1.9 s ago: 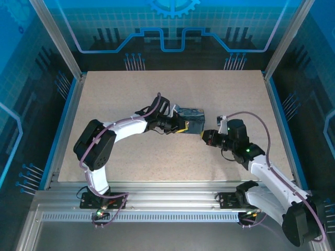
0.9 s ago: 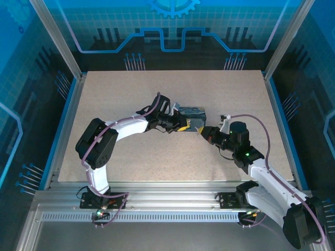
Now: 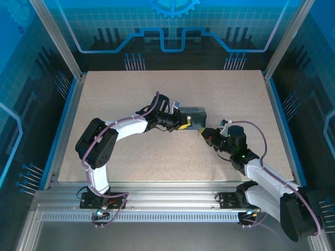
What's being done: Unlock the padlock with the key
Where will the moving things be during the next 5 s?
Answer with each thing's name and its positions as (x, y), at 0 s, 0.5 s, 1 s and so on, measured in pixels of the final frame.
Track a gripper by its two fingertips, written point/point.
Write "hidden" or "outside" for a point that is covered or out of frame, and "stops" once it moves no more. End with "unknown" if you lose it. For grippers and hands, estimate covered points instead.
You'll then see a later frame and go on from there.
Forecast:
small keys with teal tag: (200, 130) (198, 131) (197, 130) (196, 128) (197, 128) (196, 130) (196, 130) (195, 129) (195, 128) (194, 127) (192, 125)
robot's right gripper: (200, 131)/(200, 131) (198, 131)/(198, 131) (197, 130)/(197, 130) (196, 127)/(196, 127) (196, 126)/(196, 127) (197, 130)/(197, 130) (196, 129)/(196, 129) (196, 128)/(196, 128) (195, 126)/(196, 127) (195, 125)/(195, 125) (194, 124)/(194, 124)

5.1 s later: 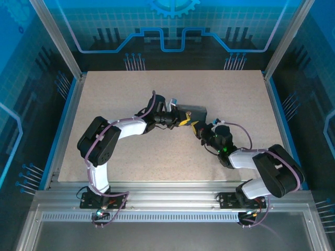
blue painted tin lockbox: (191, 116) (187, 113) (186, 113) (187, 116) (186, 116) (186, 117) stops
robot's left gripper: (189, 120)/(189, 119) (185, 117)/(186, 117) (184, 121)/(184, 120) (186, 125)/(187, 124) (186, 126)/(186, 125) (185, 126)/(186, 126) (185, 127)/(186, 126) (185, 127)/(186, 126) (184, 128)/(185, 127) stops
robot's right gripper: (193, 123)/(193, 124) (189, 120)/(189, 120) (187, 122)/(188, 126) (194, 131)/(197, 134) (191, 131)/(198, 132) (185, 131)/(192, 130) (184, 132)/(191, 130) (185, 131)/(190, 130) (185, 132)/(187, 131) (185, 132)/(188, 130) (185, 133)/(186, 132)

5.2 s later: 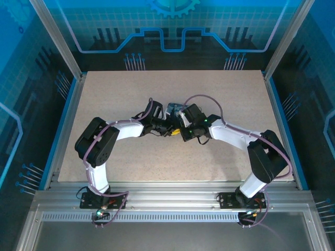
blue painted tin lockbox: (183, 118) (182, 120) (182, 120) (182, 120) (182, 120) (182, 120) (182, 120) (180, 119) (179, 118) (177, 120) (173, 121)
robot's left gripper: (180, 130)/(182, 128) (172, 134)/(175, 131) (172, 134)/(175, 131) (172, 135)/(176, 131) (171, 138)/(180, 132) (158, 120)/(169, 115) (165, 133)/(174, 131) (172, 137)/(182, 136) (180, 133)/(187, 133) (179, 134)/(185, 135) (177, 137)/(182, 137)
robot's right gripper: (184, 133)/(185, 133) (184, 140)/(185, 140) (184, 139)/(185, 139) (186, 136)/(189, 134) (187, 131)/(191, 130) (188, 124)/(197, 123) (195, 117)/(205, 118) (191, 116)/(198, 118) (189, 115)/(196, 117) (187, 116)/(193, 118) (184, 117)/(190, 119)

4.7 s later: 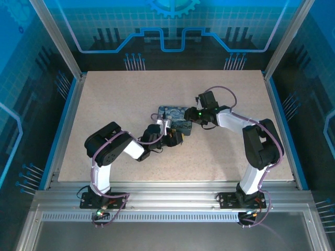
robot's left gripper: (178, 136)/(183, 136) (177, 136)/(180, 136) (175, 136)/(175, 136) (172, 136)/(173, 136) (174, 130)/(175, 130) stops
robot's right gripper: (186, 117)/(192, 119) (183, 118)/(190, 120) (183, 118)/(189, 119) (180, 116)/(186, 118) (185, 113)/(192, 114) (182, 133)/(189, 131) (173, 136)/(179, 132) (174, 135)/(178, 131) (175, 134)/(176, 134) stops

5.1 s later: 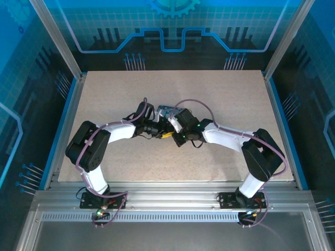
robot's left gripper: (172, 133)/(175, 131) (168, 136)/(172, 134) (168, 135)/(169, 135) (162, 140)/(166, 136) (153, 143)/(164, 136) (147, 146)/(160, 140) (144, 148)/(157, 142) (144, 149)/(157, 143) (140, 148)/(153, 142) (138, 142)/(152, 136) (139, 139)/(153, 133)
robot's right gripper: (175, 137)/(176, 137) (175, 142)/(175, 142) (175, 144)/(175, 144) (176, 144)/(176, 144) (176, 143)/(176, 142) (177, 144)/(177, 143) (175, 143)/(176, 143) (172, 140)/(173, 140) (170, 137)/(171, 137) (178, 127)/(178, 127) (207, 119)/(208, 119)

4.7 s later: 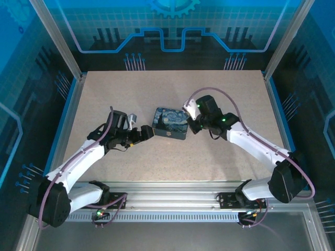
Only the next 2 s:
robot's left gripper: (139, 140)/(153, 134) (139, 138)/(153, 133) (137, 138)/(151, 132) (126, 132)/(142, 125) (106, 121)/(123, 117)
robot's right gripper: (189, 119)/(190, 119) (213, 124)/(213, 124) (213, 129)/(215, 128) (210, 120)/(229, 120) (218, 121)/(238, 120)

